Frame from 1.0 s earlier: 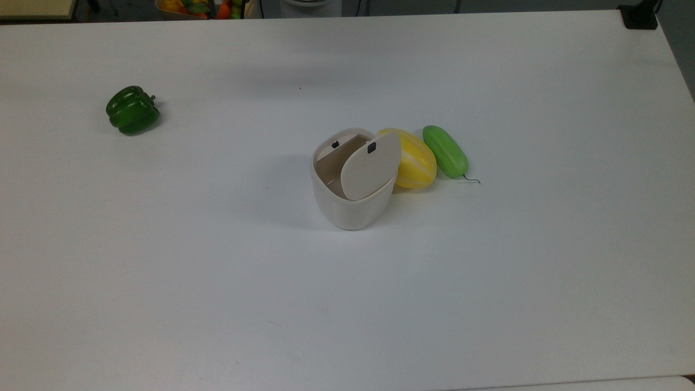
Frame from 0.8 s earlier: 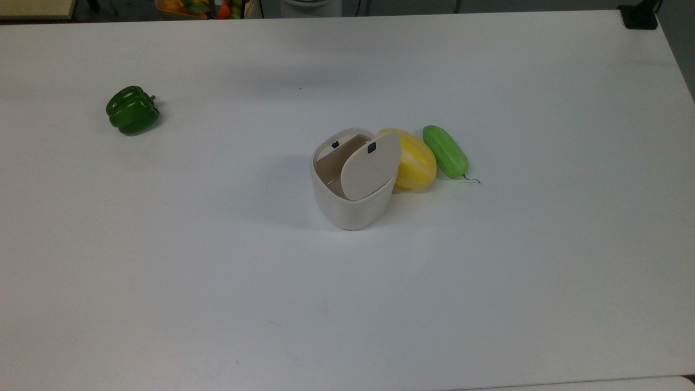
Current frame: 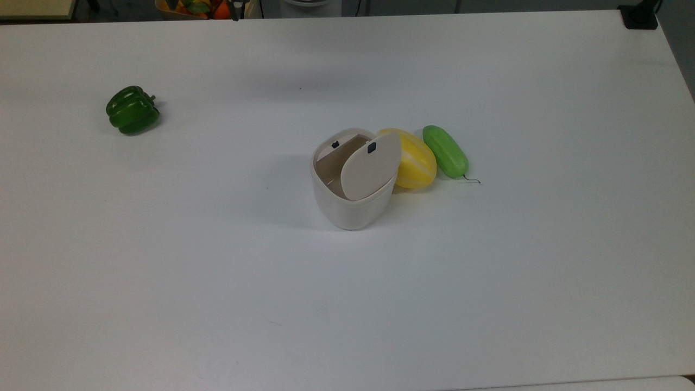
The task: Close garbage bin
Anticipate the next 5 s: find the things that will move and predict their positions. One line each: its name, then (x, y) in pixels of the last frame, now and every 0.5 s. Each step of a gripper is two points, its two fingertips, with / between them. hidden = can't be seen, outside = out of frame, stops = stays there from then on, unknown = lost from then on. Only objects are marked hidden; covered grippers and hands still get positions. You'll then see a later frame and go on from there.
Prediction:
white garbage bin lid: (371, 167) (371, 167) (371, 167) (371, 167) (371, 167) (371, 167) (371, 167) (371, 167) (365, 164) (358, 163) (355, 165)
gripper: (182, 13)/(237, 22) (199, 36)/(257, 40) (254, 46)/(279, 42) (286, 55)/(289, 54) (314, 69)/(314, 68) (362, 110)/(363, 110) (377, 144)/(377, 144) (373, 163)/(373, 163) (360, 157)/(360, 157) (351, 156)/(351, 156) (341, 162)/(342, 162)

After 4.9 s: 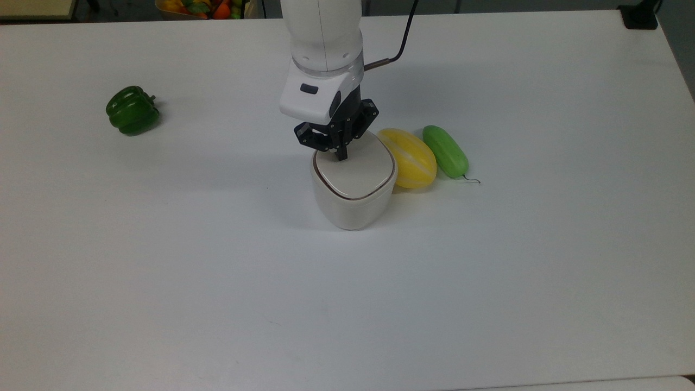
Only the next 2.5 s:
gripper: (342, 161)/(342, 161) (341, 166)/(342, 166) (341, 166)/(342, 165) (283, 113)/(309, 110) (217, 35)/(265, 36) (203, 19)/(259, 27)

